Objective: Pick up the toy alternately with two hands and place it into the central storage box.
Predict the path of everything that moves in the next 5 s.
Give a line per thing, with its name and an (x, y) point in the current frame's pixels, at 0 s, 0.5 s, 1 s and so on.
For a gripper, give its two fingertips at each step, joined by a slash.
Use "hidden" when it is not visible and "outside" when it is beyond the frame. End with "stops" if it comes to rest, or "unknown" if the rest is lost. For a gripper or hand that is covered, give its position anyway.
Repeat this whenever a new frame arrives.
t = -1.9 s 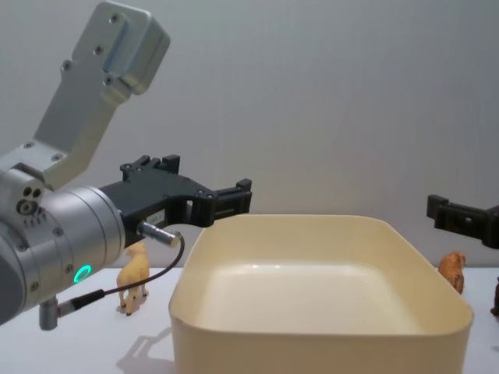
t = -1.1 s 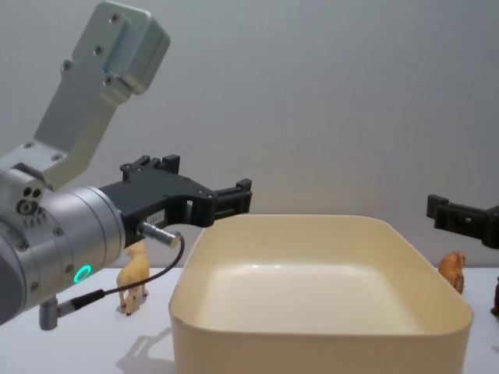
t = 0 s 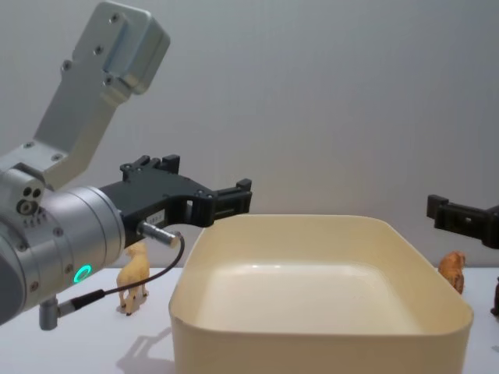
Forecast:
black bear toy: (497, 298) (497, 298) (497, 298) (497, 298) (497, 298) (497, 298) (497, 298) (497, 298) (492, 298) (493, 289) (485, 236)
right gripper: (433, 207)/(497, 198) (433, 207)/(497, 198) (433, 207)/(497, 198) (435, 206)/(497, 197) (494, 206)/(497, 198) outside (495, 292)/(497, 280) (473, 305)/(497, 291) (480, 310)/(497, 299) (482, 297)/(497, 288) (472, 240)/(492, 232)

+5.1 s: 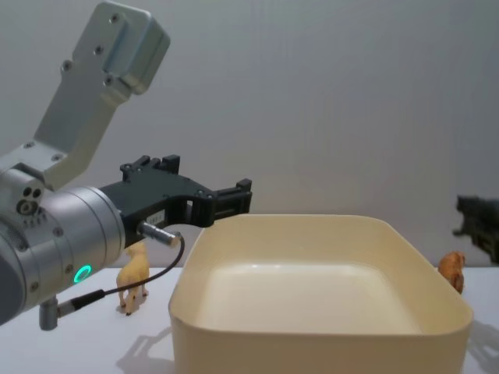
black bear toy: (483, 224) (418, 178) (362, 296) (363, 302) stops
right gripper: (469, 226)/(490, 218) (407, 188)/(427, 180) (347, 202)/(387, 190) (364, 193)/(423, 178) (430, 191)/(488, 177) (463, 220)/(497, 209) (460, 243)/(497, 232) (437, 263)/(496, 248) (432, 278)/(480, 261) (442, 279)/(463, 268) (447, 275)/(468, 263)

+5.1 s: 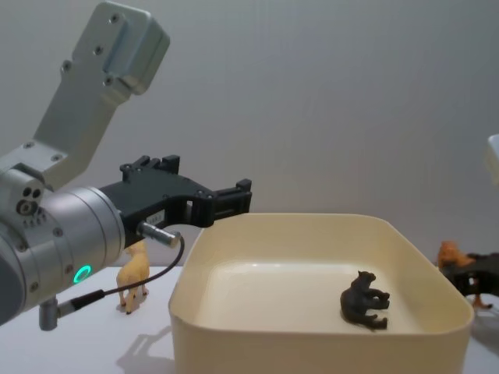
orange tiger toy: (458, 270) (469, 213) (420, 181) (353, 246) (327, 293) stops
left gripper: (172, 165)/(245, 195) (172, 165)/(245, 195) (172, 165)/(245, 195) (172, 165)/(245, 195) (170, 167)/(242, 196) (167, 171)/(239, 197) (164, 175)/(235, 198) (144, 198)/(214, 217) (120, 226)/(189, 241) (110, 252)/(175, 263) (109, 276)/(167, 284)
right gripper: (448, 273)/(470, 262) (459, 214)/(483, 204) (411, 179)/(437, 172) (341, 177)/(377, 169) (337, 175)/(382, 165) (372, 165)/(425, 154) (408, 154)/(469, 144) (418, 151)/(480, 141) (422, 150)/(484, 140) stops

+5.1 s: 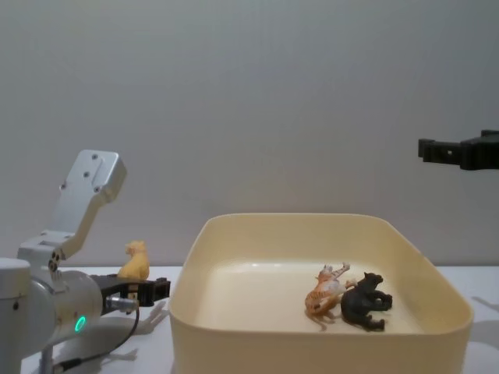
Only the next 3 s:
yellow lioness toy: (134, 276) (137, 275) (133, 255) (136, 206) (163, 192) (199, 241) (235, 289)
left gripper: (109, 281)/(165, 288) (125, 287)/(153, 291) (121, 267)/(149, 272) (125, 219)/(152, 224) (157, 184)/(188, 192) (208, 176)/(249, 190) (259, 168)/(309, 187)

